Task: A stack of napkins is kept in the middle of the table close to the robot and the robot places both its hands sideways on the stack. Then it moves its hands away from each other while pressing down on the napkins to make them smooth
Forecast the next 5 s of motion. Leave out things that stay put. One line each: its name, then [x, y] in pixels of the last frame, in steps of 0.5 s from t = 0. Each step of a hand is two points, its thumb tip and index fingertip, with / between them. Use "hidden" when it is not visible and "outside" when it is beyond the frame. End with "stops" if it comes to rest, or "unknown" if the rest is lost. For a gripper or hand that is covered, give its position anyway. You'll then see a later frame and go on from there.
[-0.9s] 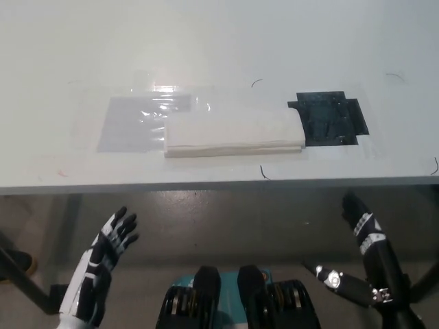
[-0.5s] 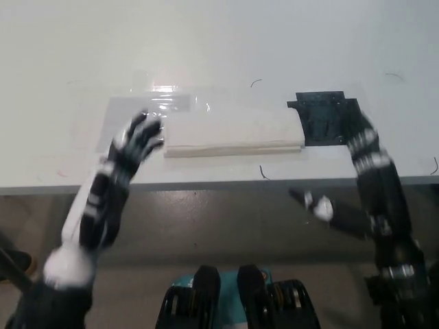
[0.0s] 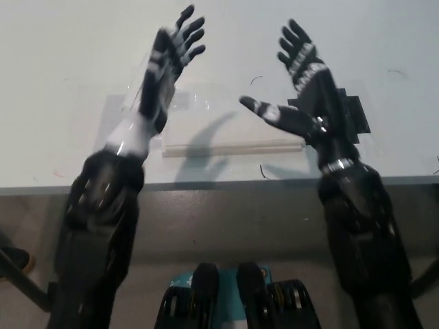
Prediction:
stack of white napkins: [233, 131] [233, 131] [233, 131] [233, 131] [233, 131] [236, 131] [250, 130] [257, 129] stops
left robot hand: [163, 31]/[191, 7] [168, 12]/[200, 12] [172, 21]/[206, 34] [168, 60]/[202, 70] [161, 75]/[193, 83] [130, 86]/[163, 90] [97, 94]/[131, 96] [91, 107]/[124, 108] [98, 144]/[130, 136] [102, 236]/[136, 204] [99, 267]/[129, 231]
right robot hand: [241, 99]/[292, 21] [218, 86]/[262, 45] [207, 83]/[244, 68] [212, 95]/[244, 83] [214, 102]/[245, 86] [237, 104]/[269, 86] [267, 105]/[299, 83] [295, 119]/[333, 87] [320, 155]/[368, 103] [322, 245]/[379, 164] [305, 278]/[351, 206]

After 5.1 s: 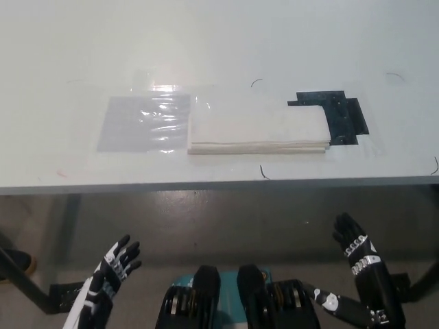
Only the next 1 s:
left robot hand: [99, 273]/[128, 236] [97, 263]/[125, 228] [105, 248]/[128, 223]
right robot hand: [302, 285]/[345, 215] [299, 277]/[342, 206] [294, 276]/[334, 205]

